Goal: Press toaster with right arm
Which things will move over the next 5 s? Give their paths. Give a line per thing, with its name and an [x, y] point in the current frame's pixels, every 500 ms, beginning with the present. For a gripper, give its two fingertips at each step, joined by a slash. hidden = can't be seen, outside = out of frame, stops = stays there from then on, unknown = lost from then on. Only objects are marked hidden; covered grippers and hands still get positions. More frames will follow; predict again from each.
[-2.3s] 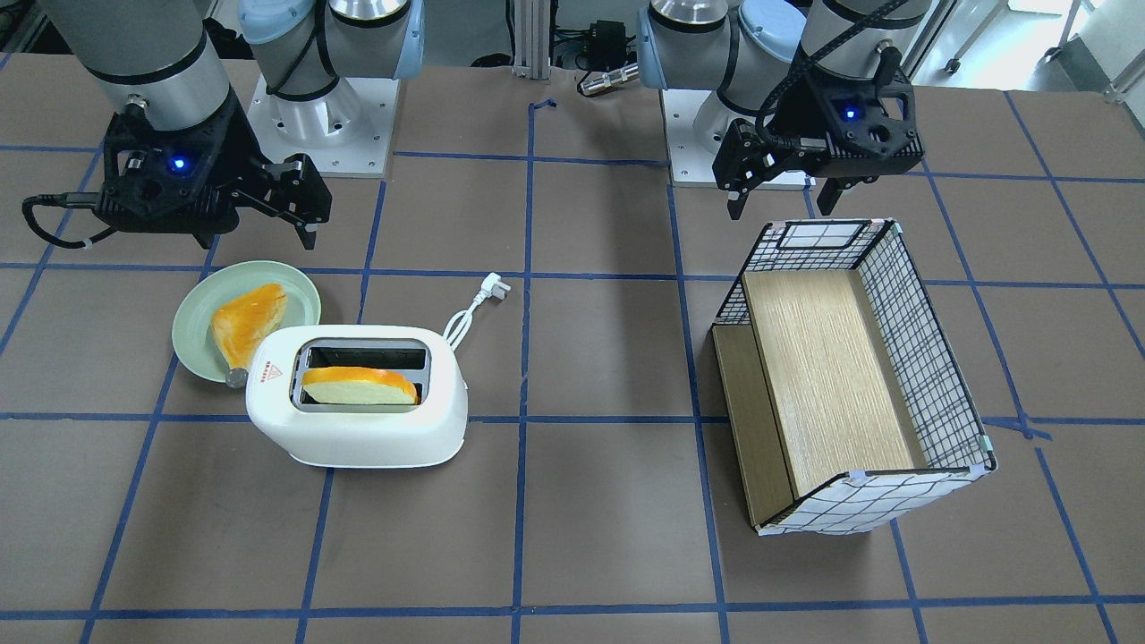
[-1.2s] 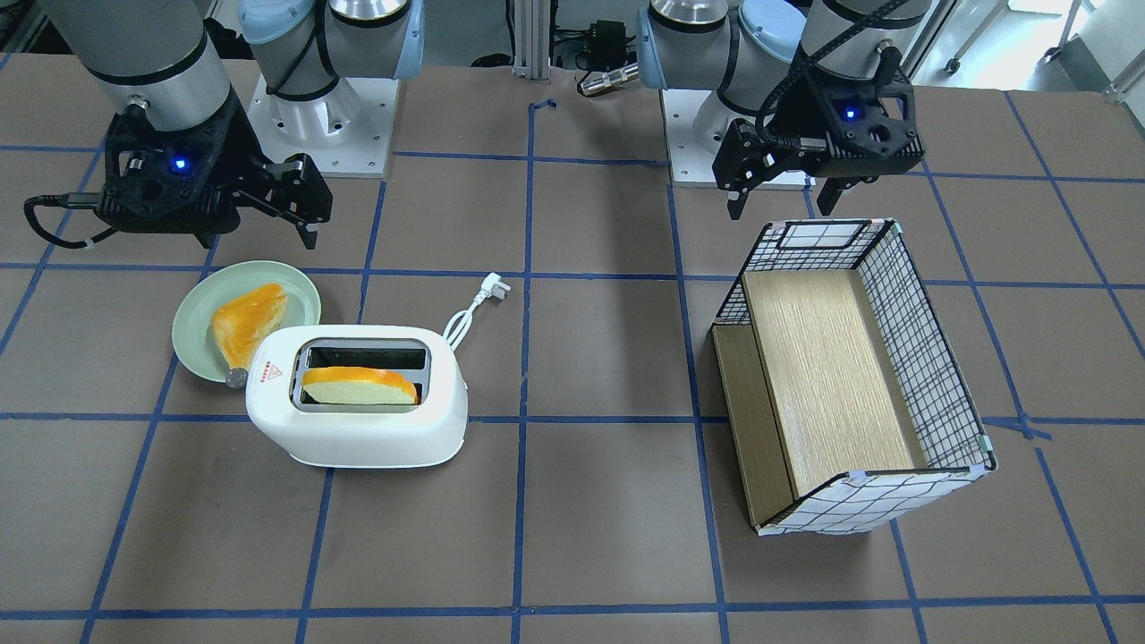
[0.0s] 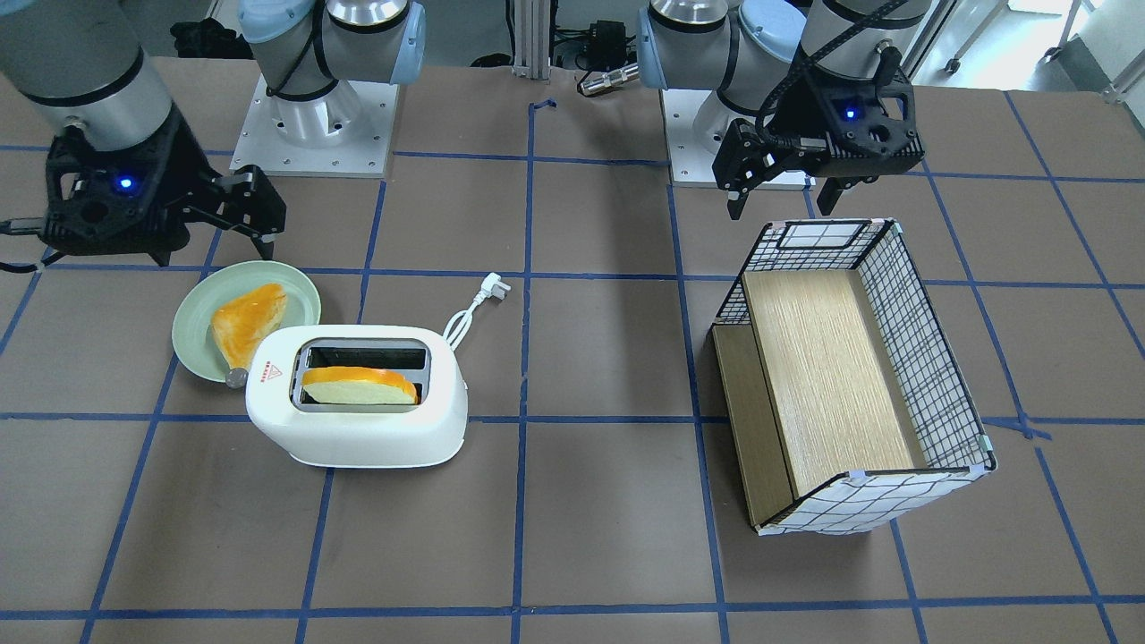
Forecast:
robot's right gripper: [267, 253]/[172, 257] [203, 305]/[121, 315] [171, 369]/[155, 372] [186, 386]/[184, 386] [207, 368]/[206, 369] [209, 365]/[209, 365] [230, 372]/[229, 372] [235, 378]/[234, 378] stops

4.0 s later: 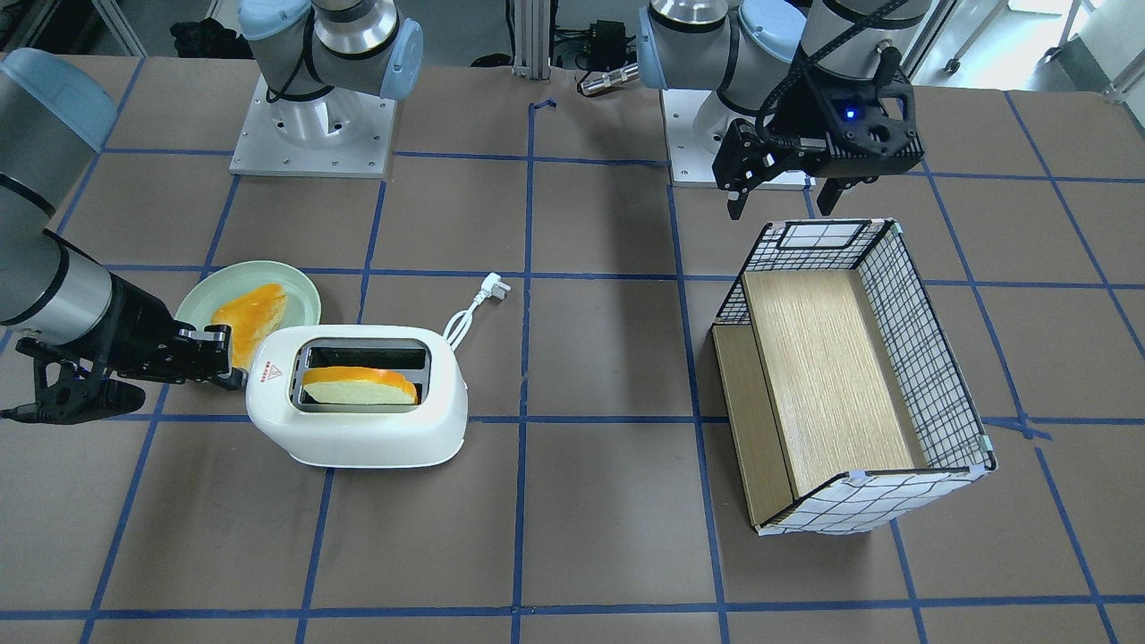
robot's right gripper: [238, 380]/[237, 380] [241, 382]/[240, 383] [239, 381]/[238, 381] [237, 382]/[236, 382] [240, 386]/[239, 386] [247, 390]/[247, 390] [253, 392]/[252, 392] [258, 394]/[258, 394] [256, 395]/[256, 395] [225, 375]/[210, 377] [197, 339]/[164, 341]

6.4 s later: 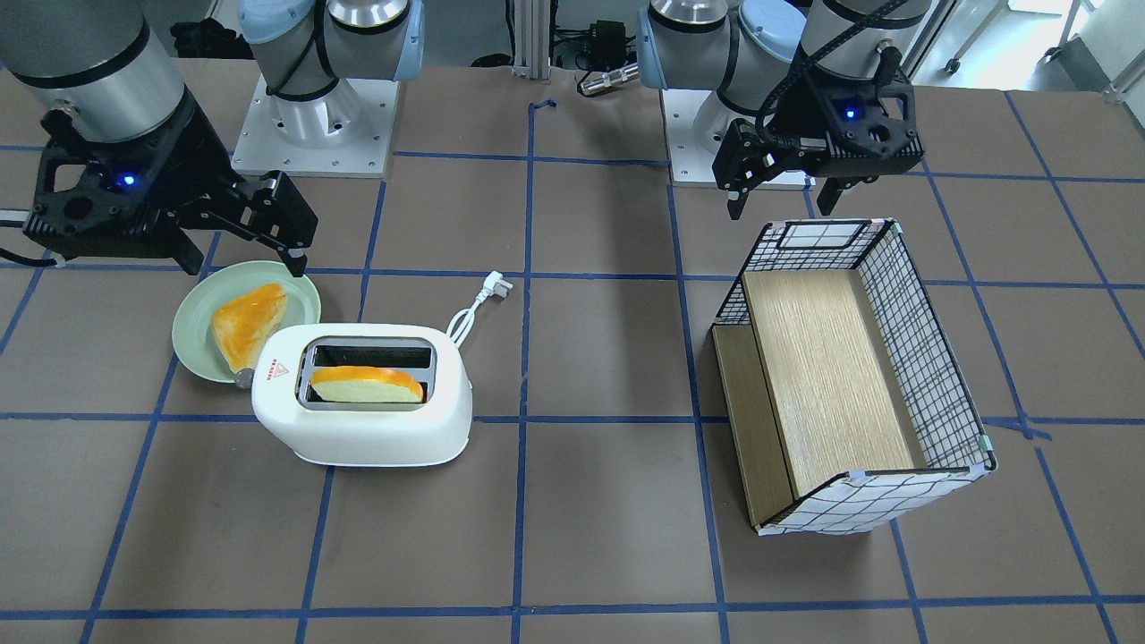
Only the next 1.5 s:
robot's right gripper: [298, 269]/[203, 266] [283, 268]/[185, 265] stops

